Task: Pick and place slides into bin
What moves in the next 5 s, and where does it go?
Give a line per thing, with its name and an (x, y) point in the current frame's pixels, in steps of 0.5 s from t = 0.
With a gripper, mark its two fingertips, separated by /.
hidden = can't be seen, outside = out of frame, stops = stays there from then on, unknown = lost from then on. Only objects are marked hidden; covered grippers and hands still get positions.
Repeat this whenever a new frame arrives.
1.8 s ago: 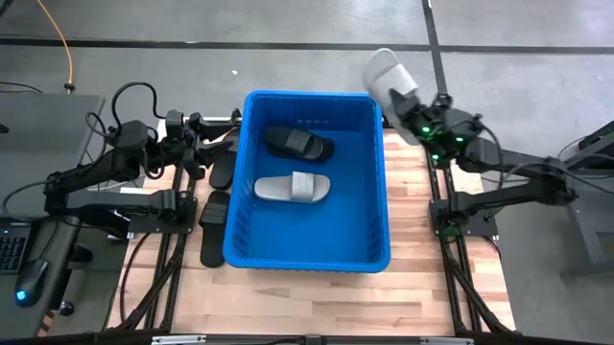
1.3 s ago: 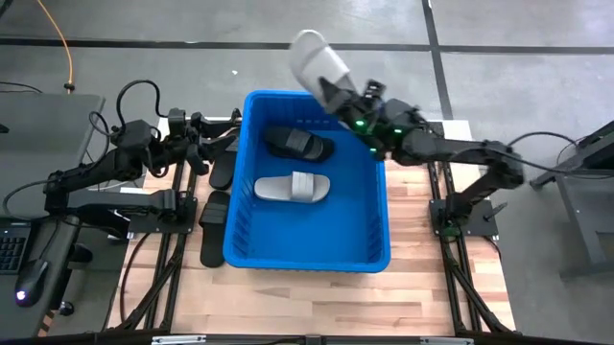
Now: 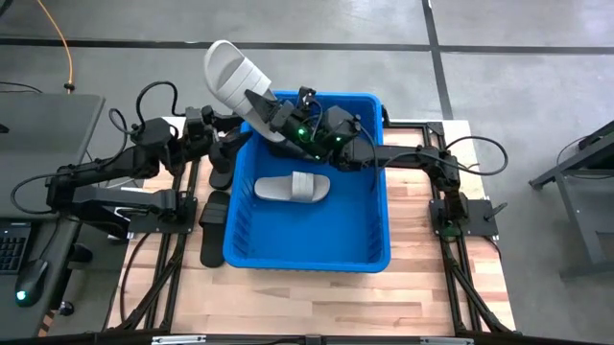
white slide sandal: (244, 91) (240, 95) (236, 99) (227, 112) (217, 127) (226, 179) (219, 202) (217, 209) (219, 212) (224, 214) (232, 212)
robot's left gripper: (247, 116)/(252, 132) (257, 116)/(261, 130) (255, 124)/(255, 126) (240, 142)/(240, 145) (226, 149)/(226, 151) (222, 196)/(221, 198) (207, 218)/(205, 220) (201, 225)/(200, 226) (202, 227)/(200, 228) (208, 226)/(206, 227) (213, 225)/(210, 228)
robot's right gripper: (249, 93)/(249, 93) (244, 99)/(244, 99) (240, 112)/(240, 112) (240, 120)/(240, 120) (248, 174)/(247, 174) (261, 199)/(261, 200) (264, 189)/(265, 187) (259, 183)/(260, 176) (259, 187)/(261, 174) (256, 184)/(260, 173) (263, 180)/(263, 180)

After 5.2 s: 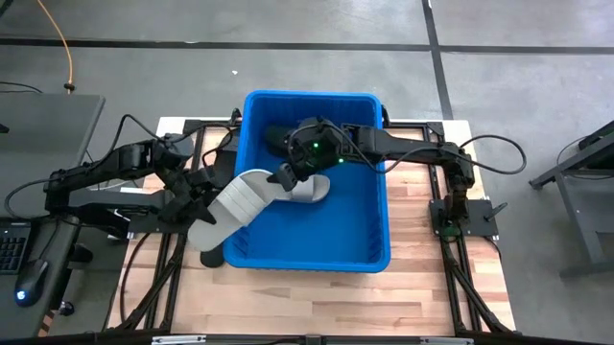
white slide sandal: (235, 210) (267, 183) (284, 166) (289, 168) (293, 173) (288, 179) (284, 182) stops
blue plastic bin: (309, 181) (309, 181) (308, 182) (303, 184) (297, 185) stops
robot's left gripper: (215, 223)/(212, 225) (221, 215)/(216, 222) (231, 186)/(225, 206) (224, 148)/(224, 170) stops
robot's right gripper: (272, 178)/(272, 178) (295, 159)/(295, 159) (311, 154)/(311, 154) (319, 167)/(319, 167) (310, 161)/(310, 161) (311, 187)/(311, 187) (316, 188)/(325, 186) (326, 185)/(344, 177) (332, 181)/(333, 181) (337, 185)/(337, 185) (336, 194)/(336, 194)

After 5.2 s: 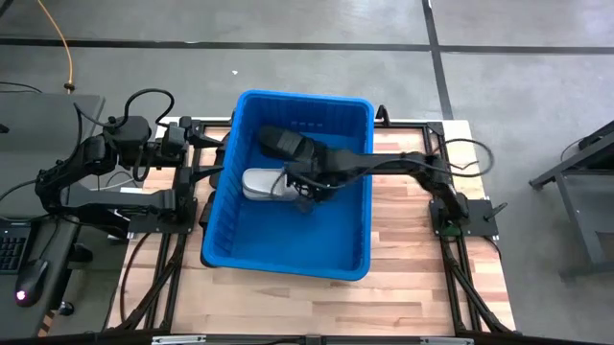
blue plastic bin: (294, 185) (294, 185) (294, 185) (300, 185) (307, 185) stops
robot's left gripper: (224, 145)/(225, 167) (224, 145)/(224, 167) (224, 147)/(224, 169) (223, 144)/(225, 166) (223, 144)/(225, 165) (222, 154)/(223, 175) (218, 164)/(216, 187) (210, 168)/(210, 190) (215, 164)/(218, 184) stops
robot's right gripper: (322, 199)/(322, 199) (315, 189)/(315, 189) (316, 201)/(316, 201) (326, 216)/(326, 216) (332, 218)/(332, 218) (323, 206)/(323, 206) (332, 186)/(333, 186) (336, 175)/(343, 173) (325, 156)/(326, 156) (310, 135)/(310, 135) (318, 141)/(318, 141)

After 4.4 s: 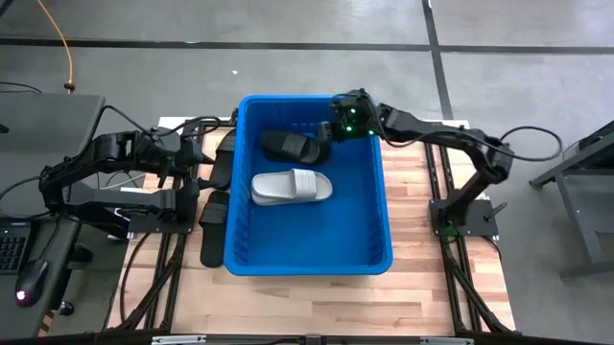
white slide sandal: (292, 185) (292, 185) (292, 185) (300, 183) (305, 182) stops
blue plastic bin: (308, 185) (308, 185) (308, 185) (316, 184) stops
white slide sandal: (290, 192) (290, 192) (290, 192) (298, 190) stops
black slide sandal: (296, 148) (296, 148) (296, 148) (305, 146) (310, 145) stops
robot's left gripper: (215, 164)/(218, 184) (215, 164)/(218, 183) (216, 162)/(220, 182) (217, 161)/(221, 180) (221, 161)/(224, 181) (233, 150)/(234, 172) (233, 148)/(234, 170) (222, 161)/(221, 184) (219, 165)/(220, 186) (216, 188)/(217, 207) (214, 205)/(218, 222)
robot's right gripper: (314, 137)/(314, 137) (316, 140)/(316, 140) (328, 149)/(328, 149) (344, 153)/(344, 153) (315, 160)/(315, 160) (309, 158)/(309, 158) (323, 152)/(322, 151) (404, 156)/(401, 154) (406, 158)/(403, 156) (422, 160)/(420, 157) (429, 161)/(426, 159)

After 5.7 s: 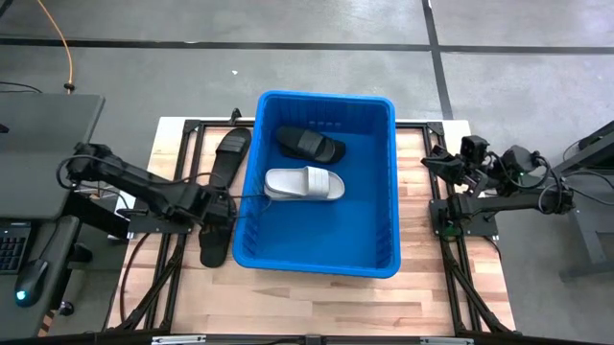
black slide sandal: (217, 228) (220, 226) (219, 234) (205, 247) (199, 260) (205, 266) stops
robot's left gripper: (215, 213)/(217, 231) (221, 211)/(222, 221) (213, 225)/(213, 225) (200, 240)/(200, 240) (190, 234)/(190, 235) (207, 242)/(207, 245) (206, 262)/(200, 282) (205, 261)/(203, 280) (204, 254)/(206, 276) (200, 253)/(204, 274) (205, 251)/(207, 261)
robot's right gripper: (422, 163)/(420, 161) (421, 163)/(419, 161) (418, 158)/(416, 156) (418, 156)/(416, 155) (418, 157)/(416, 156) (416, 155)/(414, 154) (410, 162)/(409, 162) (407, 169)/(406, 168) (405, 177)/(404, 176) stops

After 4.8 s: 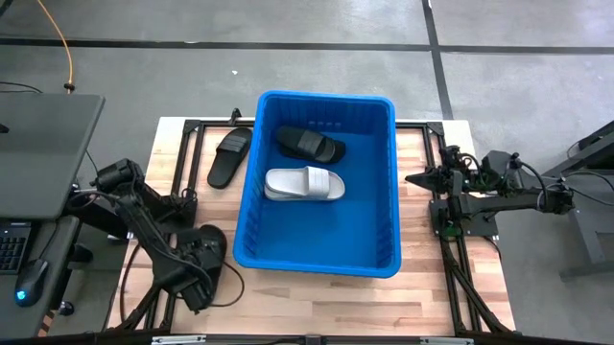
black slide sandal: (205, 266) (208, 271) (200, 281) (183, 295) (183, 289) (218, 261) (263, 229) (285, 215) (296, 216) stops
robot's left gripper: (199, 247)/(203, 266) (208, 259)/(208, 260) (197, 268)/(197, 268) (182, 276)/(182, 276) (174, 274)/(174, 274) (232, 233)/(232, 233) (267, 199)/(267, 199) (292, 190)/(292, 190) (307, 204)/(307, 204) (309, 203)/(309, 203) (310, 200)/(310, 200)
robot's right gripper: (405, 179)/(404, 179) (405, 176)/(404, 176) (403, 179)/(402, 179) (403, 179)/(402, 179) (406, 184)/(404, 185) (415, 175)/(410, 178) (398, 186)/(387, 202) (363, 195)/(360, 211) (349, 194)/(348, 210) (347, 198)/(347, 208) (346, 206)/(346, 207)

